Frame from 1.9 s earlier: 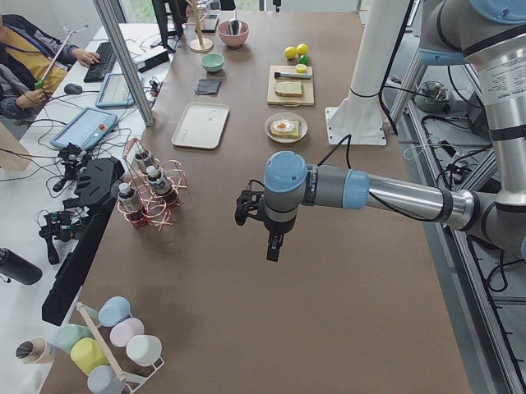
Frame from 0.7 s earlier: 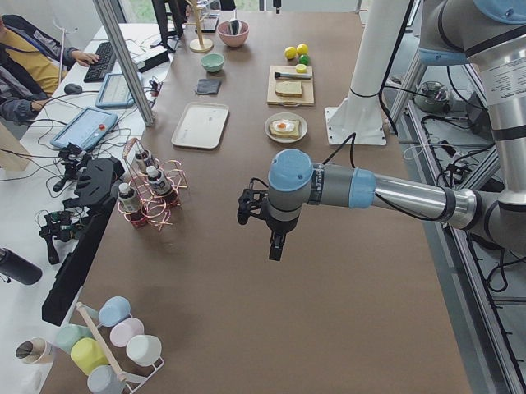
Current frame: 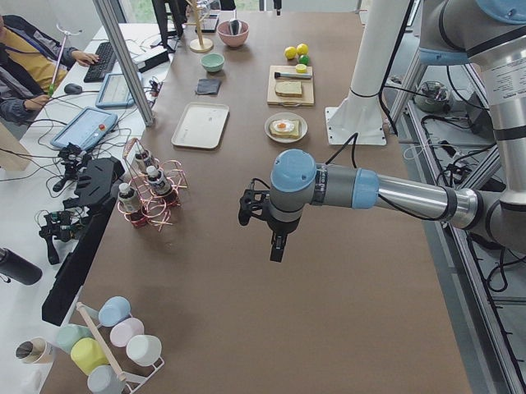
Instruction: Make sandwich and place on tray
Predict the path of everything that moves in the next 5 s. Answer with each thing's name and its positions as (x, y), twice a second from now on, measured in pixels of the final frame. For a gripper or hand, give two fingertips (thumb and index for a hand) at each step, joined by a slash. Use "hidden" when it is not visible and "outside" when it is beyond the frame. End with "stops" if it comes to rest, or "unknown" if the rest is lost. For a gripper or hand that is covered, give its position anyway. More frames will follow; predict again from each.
green-handled grabber stick: (59, 61) (60, 62) (60, 62) (59, 62) (58, 60) (55, 56) (52, 51) (52, 48) (54, 48) stops
hand on the left: (47, 96)/(51, 99) (45, 101)/(48, 103) (46, 100)/(49, 102) (47, 99)/(50, 101) (50, 94)/(54, 97) (56, 85)/(61, 88) (62, 75)/(68, 79) (66, 69)/(72, 74) stops
hand on the right: (88, 66)/(99, 62) (88, 66)/(99, 62) (88, 66)/(99, 62) (88, 66)/(99, 62) (84, 64)/(94, 61) (75, 60)/(82, 61) (66, 56)/(70, 60) stops
robot's left gripper: (275, 257)/(280, 228) (272, 258)/(278, 229) (272, 256)/(278, 227) (273, 258)/(279, 229) (277, 261)/(282, 232) (274, 267)/(280, 238) stops
robot's right gripper: (279, 20)/(277, 13) (278, 19)/(275, 13) (273, 28)/(272, 22) (273, 43)/(273, 38) (277, 60)/(278, 55) (284, 77)/(285, 73) (288, 85)/(289, 81) (289, 88)/(289, 83) stops

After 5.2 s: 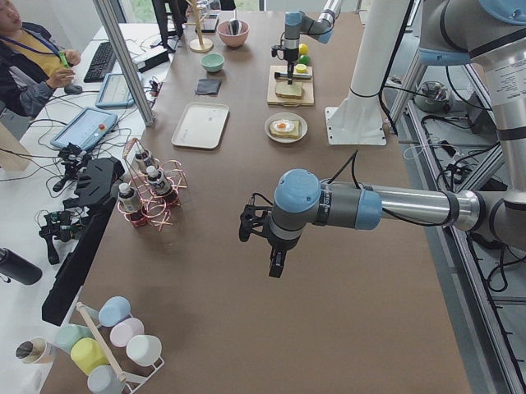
plain bread slice: (288, 90) (287, 94) (288, 102) (287, 109) (286, 115) (284, 120) (284, 123) (284, 123) (284, 124) hidden hidden
robot's left gripper: (273, 271)/(278, 242) (274, 273)/(279, 243) (274, 273)/(279, 244) (273, 273)/(278, 243) (273, 272)/(278, 242) (273, 272)/(278, 243) (272, 272)/(277, 242) (271, 272)/(276, 242) (270, 270)/(274, 240) (259, 241)/(262, 213) (254, 191)/(255, 167)
robot's right gripper: (290, 87)/(290, 87) (288, 90)/(289, 90) (289, 96)/(289, 96) (289, 108)/(289, 108) (286, 116)/(286, 116) (284, 116)/(284, 116) (284, 116)/(284, 116) (285, 117)/(285, 117) (284, 117)/(285, 116) (273, 103)/(276, 101) (262, 81)/(265, 79)

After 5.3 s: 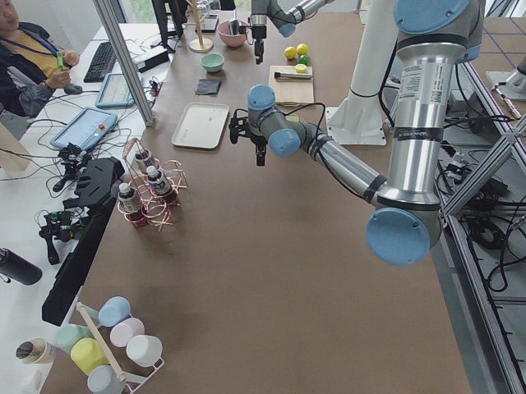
plain bread slice: hidden hidden hidden hidden hidden hidden (278, 119) (265, 115) (247, 112) (215, 112) (206, 113)
round white plate: (286, 127) (286, 127) (286, 127) (286, 127) (286, 127) (285, 126) (280, 123) (267, 118) (248, 115) (217, 114) (208, 116)
bread slice with fried egg: hidden hidden hidden hidden hidden hidden (278, 123) (265, 119) (247, 116) (215, 116) (206, 118)
robot's left gripper: (260, 165)/(261, 145) (276, 147)/(275, 130) (283, 149)/(283, 135) (284, 149)/(283, 138) (287, 148)/(287, 140) (288, 144)/(288, 142) (286, 137)/(286, 136) (276, 129)/(275, 129) (248, 129)/(248, 128) (219, 129)/(219, 128) (204, 127)/(204, 127)
robot's right gripper: (259, 68)/(261, 66) (262, 54)/(263, 52) (268, 46)/(268, 43) (271, 37)/(269, 33) (270, 32)/(268, 27) stops

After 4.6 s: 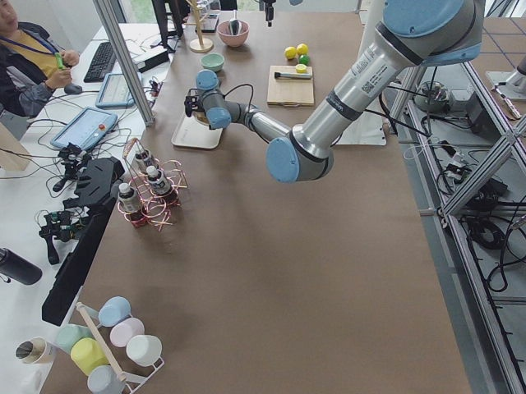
plain bread slice: (209, 112) (205, 114) (202, 116) stops
round white plate: (210, 114) (207, 117) (203, 120) (200, 122) stops
bread slice with fried egg: (209, 116) (205, 118) (202, 121) (198, 123) stops
hand on the left: (66, 69)/(71, 72) (66, 69)/(71, 72) (66, 69)/(71, 72) (66, 69)/(71, 72) (66, 69)/(71, 72) (66, 69)/(71, 72) (66, 69)/(71, 72) (66, 69)/(71, 72) (51, 67)/(57, 71) (55, 66)/(62, 71) (60, 66)/(67, 71)
robot's left gripper: (215, 128)/(215, 128) (203, 128)/(203, 127) (199, 131)/(199, 130) (199, 133)/(199, 132) (200, 138)/(201, 135) (206, 144)/(207, 131) (216, 149)/(218, 134) (217, 165)/(225, 148) (212, 213)/(226, 193) (216, 266)/(234, 242) (232, 288)/(249, 261)
robot's right gripper: (271, 30)/(268, 25) (270, 29)/(268, 24) (270, 29)/(268, 24) (270, 29)/(268, 24) (270, 29)/(268, 23) (270, 29)/(268, 23) (270, 28)/(268, 22) (269, 24)/(267, 17) (268, 17)/(266, 9) stops

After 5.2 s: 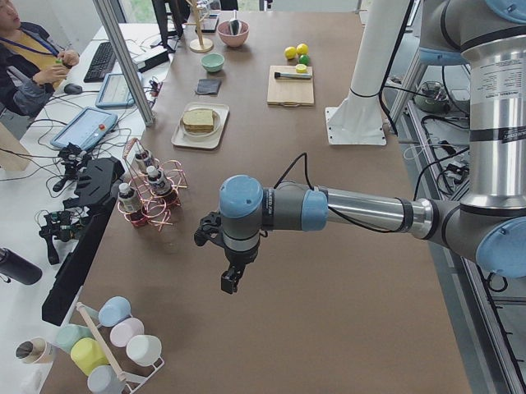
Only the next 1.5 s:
green-handled grabber stick: (56, 49) (58, 42) (60, 34) (61, 29)
hand on the right: (59, 55)/(63, 61) (59, 49)/(63, 56) (60, 44)/(63, 50) (60, 40)/(62, 47)

